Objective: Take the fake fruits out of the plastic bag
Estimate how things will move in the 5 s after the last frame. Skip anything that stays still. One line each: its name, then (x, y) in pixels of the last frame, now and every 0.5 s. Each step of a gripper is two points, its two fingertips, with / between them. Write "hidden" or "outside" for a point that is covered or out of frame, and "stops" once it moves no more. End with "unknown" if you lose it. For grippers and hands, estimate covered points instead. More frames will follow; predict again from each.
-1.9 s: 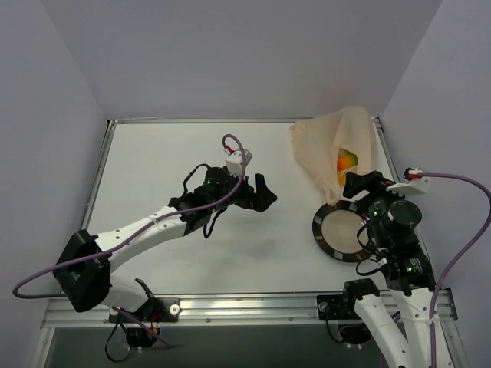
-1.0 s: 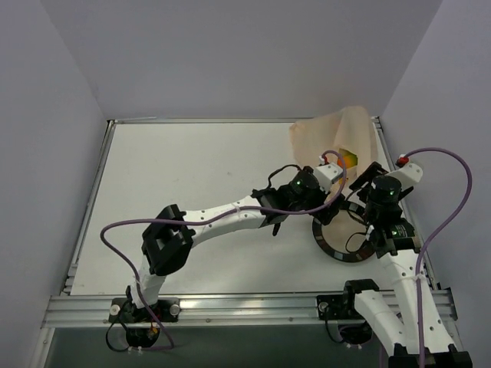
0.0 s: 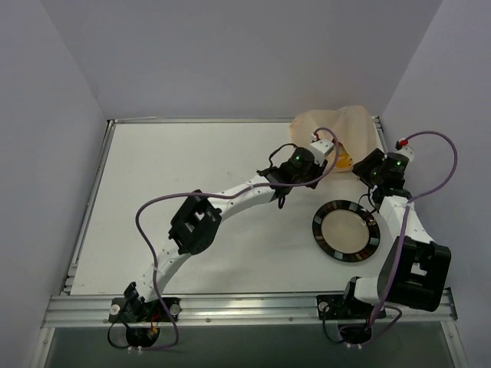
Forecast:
peach plastic bag with banana print: (335, 140) (334, 140) (332, 146) (337, 155) (344, 147) (340, 158) (339, 160) (343, 160) (342, 159) (350, 162) (347, 163)
red berry cluster with leaves: hidden (336, 143) (342, 143) hidden hidden (347, 150) (347, 154) (345, 154) (343, 155) hidden hidden
left gripper: (325, 166)/(321, 170) (312, 165)/(310, 169) (318, 152)/(316, 157) (318, 117)/(319, 123) (316, 120)/(318, 125) (296, 152)/(297, 156) (296, 164)/(297, 169) (303, 160)/(305, 164) (298, 133)/(313, 155) (323, 154)/(335, 179) (331, 146)/(328, 172)
right gripper: (357, 165)/(354, 170) (357, 156)/(355, 161) (368, 140)/(365, 146) (386, 110)/(383, 117) (390, 109)/(387, 116) (380, 137)/(373, 146) (385, 125)/(363, 146) (358, 130)/(343, 153) (344, 138)/(335, 159) (343, 160)/(339, 167) (346, 168)/(343, 174)

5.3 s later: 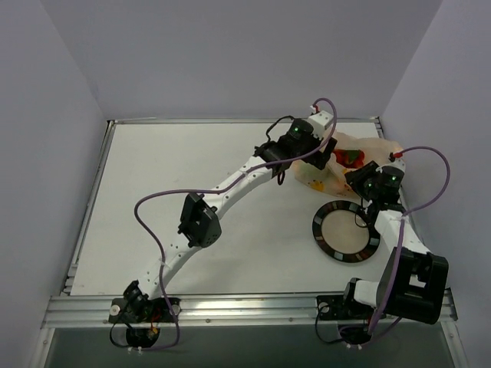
peach plastic bag with banana print: (345, 163) (342, 159) (346, 161) (343, 160) (335, 160) (333, 160) (333, 158) (333, 157) (335, 160) (334, 164) (331, 168)
red berry cluster with leaves: (349, 158) (349, 155) (341, 158) (335, 158) (332, 157) (332, 157) (334, 156) (333, 155) (336, 157) (334, 159) (329, 162)
left gripper: (335, 140)/(322, 167) (309, 153)/(307, 159) (304, 166)/(305, 170) (300, 178)/(302, 182) (296, 182)/(301, 193) (307, 164)/(313, 190) (330, 144)/(326, 176) (328, 150)/(314, 176) (322, 146)/(312, 170) (301, 168)/(299, 173) (293, 180)/(293, 185)
right gripper: (348, 173)/(346, 178) (352, 176)/(350, 180) (343, 162)/(340, 168) (332, 141)/(328, 147) (324, 128)/(321, 134) (334, 135)/(327, 146) (359, 128)/(342, 152) (365, 139)/(347, 161) (365, 173)/(363, 177) (365, 173)/(363, 178) (375, 155)/(362, 166)

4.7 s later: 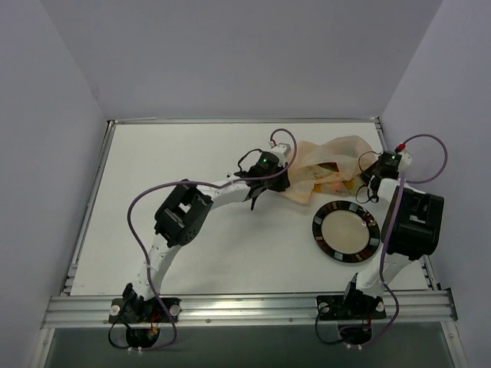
orange-green mango: (340, 186) (340, 186) hidden hidden hidden hidden hidden hidden (333, 166) (332, 199) (334, 219)
left gripper: (288, 181)/(288, 186) (297, 179)/(297, 184) (298, 183)/(298, 187) (297, 187)/(297, 192) (300, 192)/(300, 196) (299, 193)/(299, 197) (299, 193)/(299, 197) (300, 189)/(300, 193) (302, 175)/(302, 179) (303, 170)/(303, 174) (302, 175)/(302, 179)
right gripper: (364, 172)/(362, 176) (384, 141)/(361, 158) (332, 144)/(318, 169) (331, 150)/(322, 174) (328, 150)/(316, 171) (329, 148)/(316, 172) (331, 157)/(319, 179) (336, 154)/(324, 177) (341, 158)/(324, 181) (341, 188)/(323, 209) (343, 191)/(323, 216)

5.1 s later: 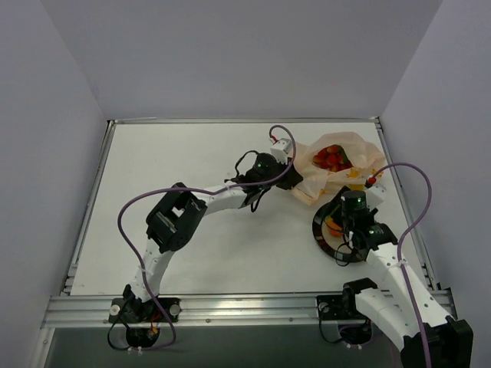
peach plastic bag with banana print: (338, 166) (334, 171) (330, 172) (326, 172) (325, 173) (326, 173) (330, 167) (330, 165) (332, 163) (331, 165) (328, 165)
bumpy green fruit: hidden hidden hidden (306, 166) (305, 167) (313, 161) (320, 187) (326, 219) (324, 236) (330, 239) (342, 236)
left gripper: (302, 176)/(302, 180) (299, 183)/(299, 187) (295, 184)/(295, 188) (291, 187)/(291, 191) (289, 189)/(289, 192) (290, 186)/(290, 190) (293, 172)/(293, 176) (295, 170)/(295, 174) (296, 168)/(296, 172) (297, 162)/(301, 172) (297, 148)/(307, 169)
right gripper: (344, 189)/(323, 215) (330, 159)/(318, 179) (315, 146)/(304, 170) (305, 146)/(295, 171) (305, 147)/(295, 172) (314, 139)/(302, 164) (324, 166)/(310, 190) (333, 192)/(315, 215) (323, 214)/(312, 232) (327, 199)/(314, 219) (330, 169)/(318, 191)

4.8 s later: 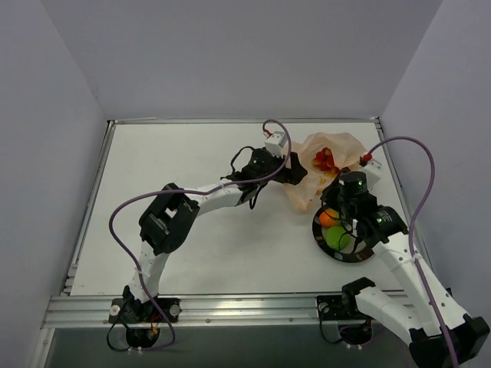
peach plastic bag with banana print: (328, 168) (327, 162) (322, 168) (323, 173) (325, 171) (326, 169) (325, 157) (326, 165) (329, 168) stops
bumpy green fruit: (338, 238) (349, 235) (357, 238) (361, 234) stops
smooth yellow-green fruit: hidden hidden hidden hidden hidden hidden hidden (337, 174) (332, 174) (328, 174) (327, 174)
left gripper: (295, 153)/(306, 173) (300, 147)/(305, 166) (290, 172)/(291, 181) (294, 185)/(294, 190) (301, 179)/(301, 184) (302, 176)/(302, 181) (300, 163)/(300, 167) (305, 169)/(305, 173) (303, 178)/(303, 182) (301, 185)/(301, 189) (300, 182)/(300, 187)
right gripper: (338, 176)/(322, 199) (320, 159)/(314, 179) (331, 157)/(327, 166) (346, 156)/(343, 161) (337, 140)/(327, 162) (339, 144)/(334, 154) (351, 140)/(348, 146) (357, 162)/(354, 168) (347, 151)/(340, 164) (335, 147)/(326, 167) (333, 151)/(325, 173)

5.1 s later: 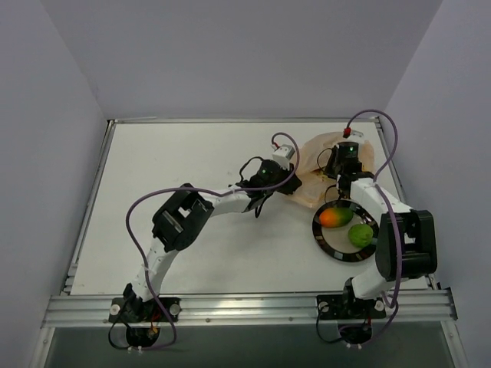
smooth yellow-green fruit: (327, 174) (327, 173) (326, 170) (327, 171) (331, 176) (327, 207) (330, 234) (336, 238) (340, 238) stops
left gripper: (300, 181)/(300, 186) (301, 181)/(301, 186) (298, 168)/(308, 188) (300, 171)/(307, 188) (303, 175)/(304, 182) stops
right gripper: (334, 151)/(325, 173) (329, 144)/(320, 168) (326, 146)/(315, 168) (325, 148)/(314, 171) (330, 149)/(316, 175) (328, 182)/(313, 205) (329, 208)/(319, 229) (327, 194)/(320, 216) (324, 166)/(316, 182) (325, 155)/(318, 169) (331, 157)/(323, 171)

